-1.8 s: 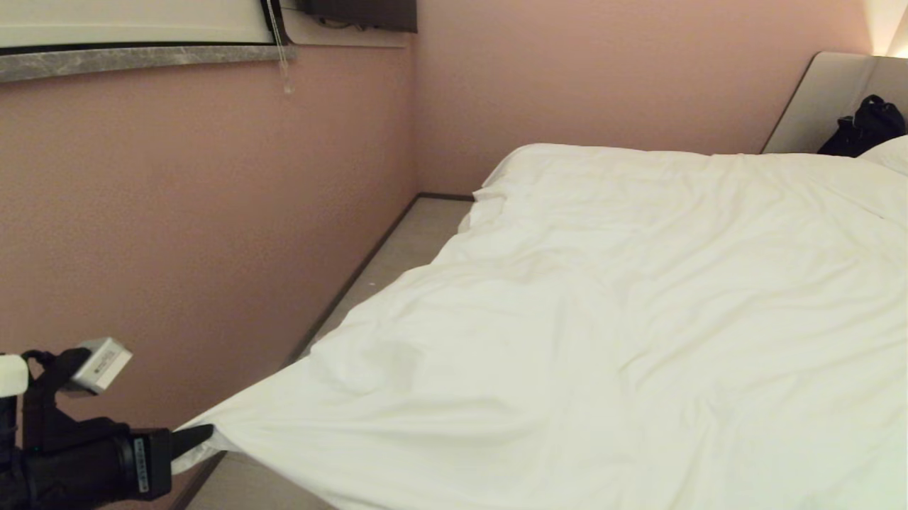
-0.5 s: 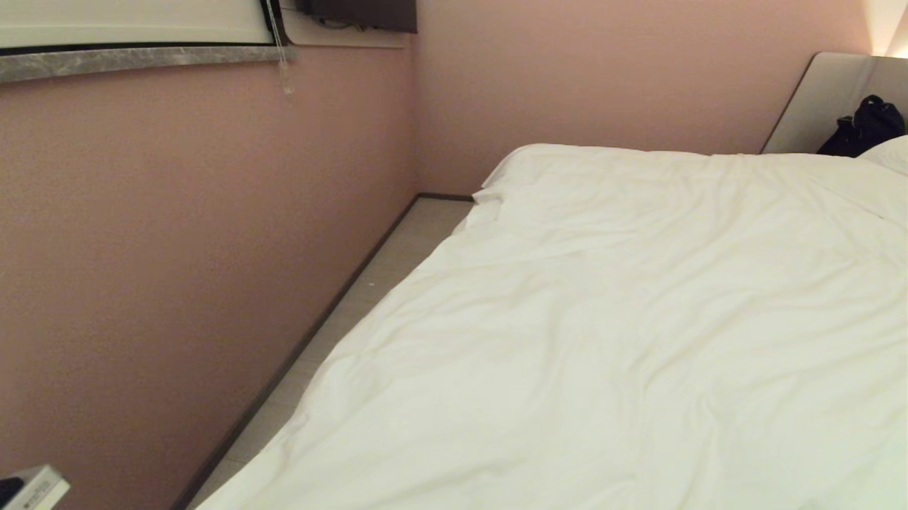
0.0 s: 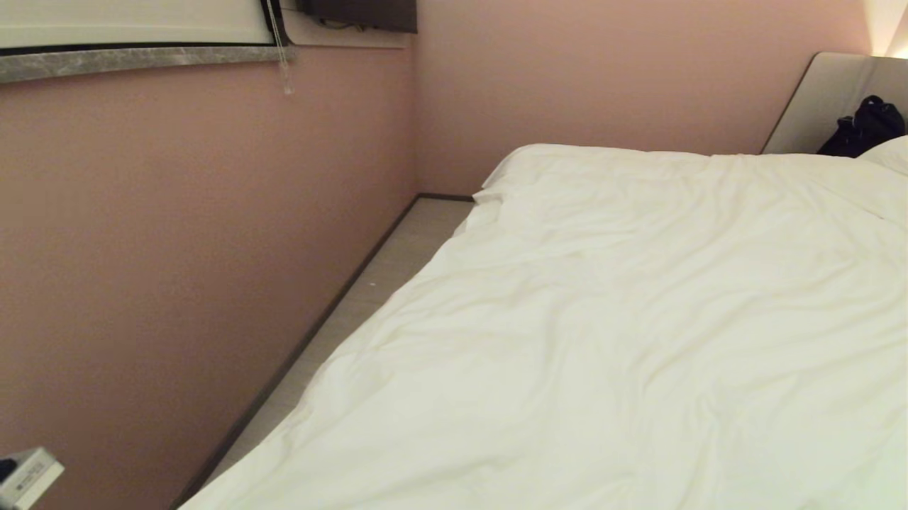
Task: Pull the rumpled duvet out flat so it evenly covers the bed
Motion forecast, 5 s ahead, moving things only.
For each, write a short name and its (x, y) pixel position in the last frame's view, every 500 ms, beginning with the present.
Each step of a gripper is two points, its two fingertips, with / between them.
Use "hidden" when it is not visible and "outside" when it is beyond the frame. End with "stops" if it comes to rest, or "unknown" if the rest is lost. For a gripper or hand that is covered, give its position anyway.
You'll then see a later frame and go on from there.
white duvet: (624, 350) (640, 347) (661, 340) stops
robot's left gripper: outside outside outside outside (71, 501)/(160, 478) (29, 490)/(119, 485) outside outside outside outside outside

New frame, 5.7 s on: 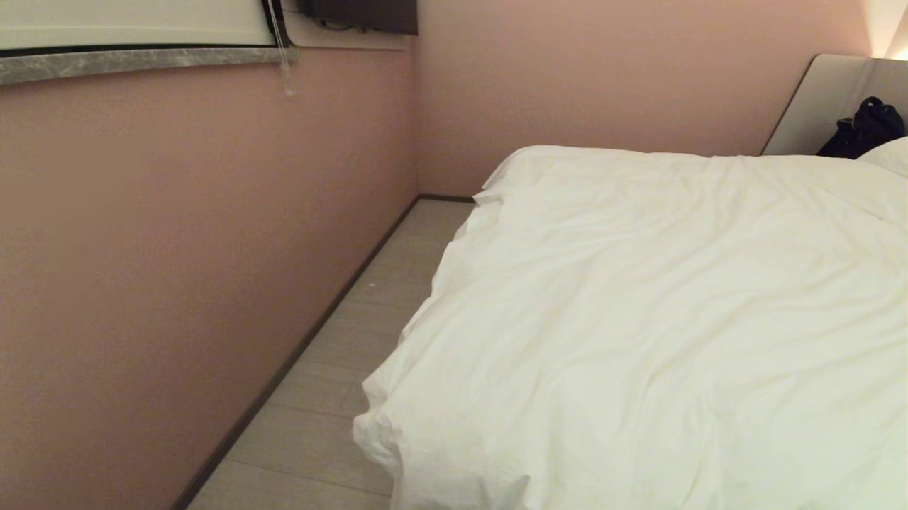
white duvet: (661, 340) (661, 340) (671, 339) (692, 336) (707, 334) (707, 332) (707, 330) (704, 316) (702, 306) stops

